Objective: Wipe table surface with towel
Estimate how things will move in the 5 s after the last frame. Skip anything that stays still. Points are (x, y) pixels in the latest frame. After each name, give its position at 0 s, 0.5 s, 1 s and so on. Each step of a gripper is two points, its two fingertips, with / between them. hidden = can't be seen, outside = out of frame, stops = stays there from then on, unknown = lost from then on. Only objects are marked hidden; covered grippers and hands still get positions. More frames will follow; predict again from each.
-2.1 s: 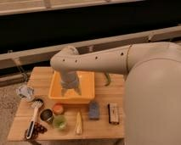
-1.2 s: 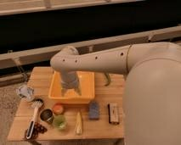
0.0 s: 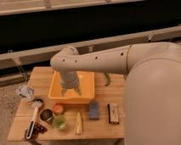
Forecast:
gray towel: (25, 92) (25, 92) (25, 92) (25, 92) (25, 92) (25, 92) (26, 92) (26, 92) (28, 90) (34, 84) (48, 80)
robot's right gripper: (63, 95)/(81, 93) (61, 90)/(78, 88) (48, 82)/(64, 79) (31, 76)/(47, 71) (18, 81)/(35, 74) (14, 90)/(32, 82) (15, 93)/(30, 85) (20, 93)/(24, 91) (22, 89)/(23, 88) (29, 80)/(30, 80) (42, 76)/(43, 76)

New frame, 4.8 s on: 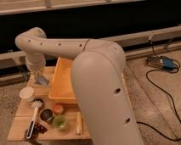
gray towel: (41, 81) (57, 79) (73, 81) (91, 85) (103, 88) (104, 89) (105, 89) (105, 89) (109, 91) (111, 92) (113, 91)
robot's right gripper: (36, 77)/(37, 77) (52, 75)/(54, 74) (69, 75)/(70, 75) (89, 79)/(90, 79) (100, 81)/(101, 81) (102, 82)/(103, 82) (103, 83)/(104, 83) (103, 83)/(104, 83) (104, 85)/(106, 85) (110, 87)/(111, 87) (114, 85)/(115, 86)

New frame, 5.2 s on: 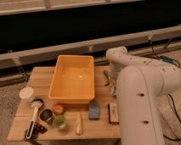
gray towel: (114, 91) (108, 94) (110, 98) (115, 96) (113, 87) (105, 87) (105, 95) (109, 95) (115, 92) (113, 89) (108, 86)
robot's right gripper: (112, 85)/(113, 86) (104, 89)/(105, 89) (107, 93)/(108, 94) (117, 91)/(118, 91) (115, 86)/(116, 86) (106, 84)/(107, 84) (101, 90)/(102, 90) (108, 95)/(109, 95) (118, 91)/(119, 91) (120, 86)/(121, 86) (111, 83)/(112, 83)

